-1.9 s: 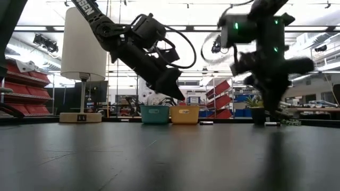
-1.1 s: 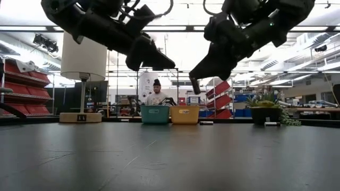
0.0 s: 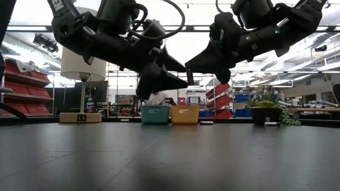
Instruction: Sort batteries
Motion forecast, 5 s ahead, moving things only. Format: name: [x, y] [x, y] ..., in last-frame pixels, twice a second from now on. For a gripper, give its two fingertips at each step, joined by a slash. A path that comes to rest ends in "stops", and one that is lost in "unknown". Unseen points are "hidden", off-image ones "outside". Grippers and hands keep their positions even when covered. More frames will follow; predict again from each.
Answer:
black and copper battery: [190, 77] [189, 73] [188, 72] [189, 73] [191, 74] [192, 75] [192, 75] [190, 73] [182, 77] hidden hidden
left gripper: [188, 85]/[186, 70] [200, 83]/[193, 62] [201, 78]/[194, 59] [202, 80]/[194, 62] [199, 83]/[193, 66] [198, 83]/[193, 67] [199, 83]/[194, 67] [197, 82]/[192, 66] [187, 84]/[182, 71] [172, 93]/[169, 84] [162, 98]/[161, 93]
right gripper: [185, 65]/[188, 68] [185, 62]/[187, 65] [185, 61]/[187, 66] [187, 61]/[189, 66] [189, 65]/[190, 69] [189, 65]/[191, 70] [190, 65]/[191, 70] [189, 64]/[191, 71] [195, 59]/[194, 70] [200, 58]/[199, 69] [202, 60]/[201, 71]

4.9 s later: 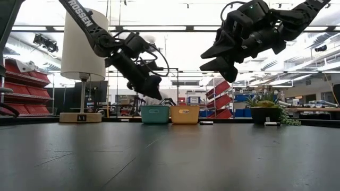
left gripper: [161, 99]/[160, 93] [164, 97]/[161, 93] [172, 66]/[174, 63] [186, 57]/[185, 54] [192, 53]/[191, 50] [194, 52]/[192, 51] [192, 57]/[188, 57] [187, 65]/[183, 65] [186, 70]/[181, 70] stops
right gripper: [201, 56]/[200, 68] [208, 75]/[208, 84] [267, 101]/[265, 98] outside outside outside outside outside outside outside outside

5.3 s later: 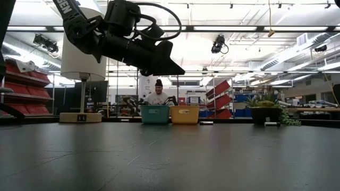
dark battery: hidden hidden hidden hidden hidden [286, 85] [250, 85] [189, 86] hidden hidden hidden
black and copper battery: hidden hidden hidden hidden hidden hidden hidden hidden hidden [327, 132] [293, 130]
left gripper: [185, 72]/[181, 72] [185, 72]/[181, 72] [185, 72]/[181, 72] [185, 72]/[181, 71] [186, 71]/[181, 71] [186, 70]/[182, 70] [181, 61]/[177, 61] [171, 47]/[168, 47] [166, 47]/[164, 48] [164, 56]/[162, 57] [164, 61]/[162, 62]
right gripper: outside outside outside outside outside [280, 76]/[292, 96] [244, 78]/[255, 95] [183, 81]/[193, 92] [164, 85]/[173, 91] [172, 87]/[182, 91] [181, 97]/[187, 99]

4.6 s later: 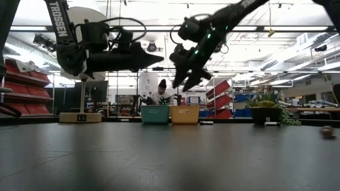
black and copper battery: [327, 132] [285, 130] [242, 128] [200, 126] [196, 126] [193, 126] [192, 126] [190, 126] [187, 125] [179, 115] [169, 100]
left gripper: [164, 58]/[161, 59] [164, 62]/[162, 62] [165, 65]/[163, 66] [165, 69]/[163, 70] [163, 74]/[161, 75] [161, 79]/[160, 79] [160, 84]/[158, 83] [159, 88]/[157, 88] [159, 92]/[156, 89] [161, 93]/[158, 90] [165, 94]/[161, 91]
right gripper: [174, 88]/[183, 91] [182, 100]/[188, 101] [191, 111]/[192, 111] [200, 123]/[196, 120] [195, 122]/[193, 120] [192, 123]/[191, 120] [195, 125]/[194, 123] [199, 128]/[196, 125] [197, 128]/[195, 125] [187, 118]/[186, 115] [173, 102]/[172, 100]

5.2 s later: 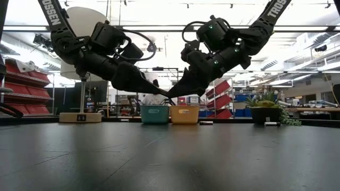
black and copper battery: [165, 93] [161, 90] [157, 95] [157, 95] hidden hidden hidden hidden hidden hidden hidden
left gripper: [167, 94]/[162, 91] [164, 91]/[161, 89] [160, 96]/[159, 94] [159, 96]/[158, 94] [162, 95]/[160, 93] [165, 94]/[163, 93] [178, 86]/[176, 85] [206, 68]/[203, 67] [243, 74]/[239, 73] [250, 68]/[245, 68] [245, 70]/[240, 70]
right gripper: [168, 96]/[167, 94] [167, 94]/[166, 92] [173, 99]/[170, 97] [180, 107]/[176, 103] [193, 108]/[190, 105] [206, 110]/[203, 107] [213, 111]/[211, 108] outside outside outside outside

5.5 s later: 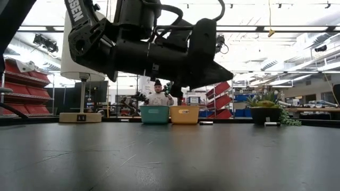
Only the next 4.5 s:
slim dark battery: hidden hidden [220, 57] [191, 76] [188, 99] hidden hidden hidden hidden hidden
left gripper: [233, 76]/[228, 76] [171, 54]/[168, 53] [140, 71]/[137, 70] [139, 80]/[137, 80] [143, 90]/[140, 89] [142, 90]/[139, 89] [144, 86]/[141, 85] [151, 80]/[148, 80] [160, 75]/[157, 74] [160, 74]/[157, 74]
right gripper: outside outside [224, 63]/[222, 61] [195, 82]/[193, 80] [190, 105]/[189, 102] [191, 97]/[193, 97] [207, 88]/[209, 88] [248, 107]/[247, 105] [271, 118]/[269, 116] [281, 126]/[277, 124]

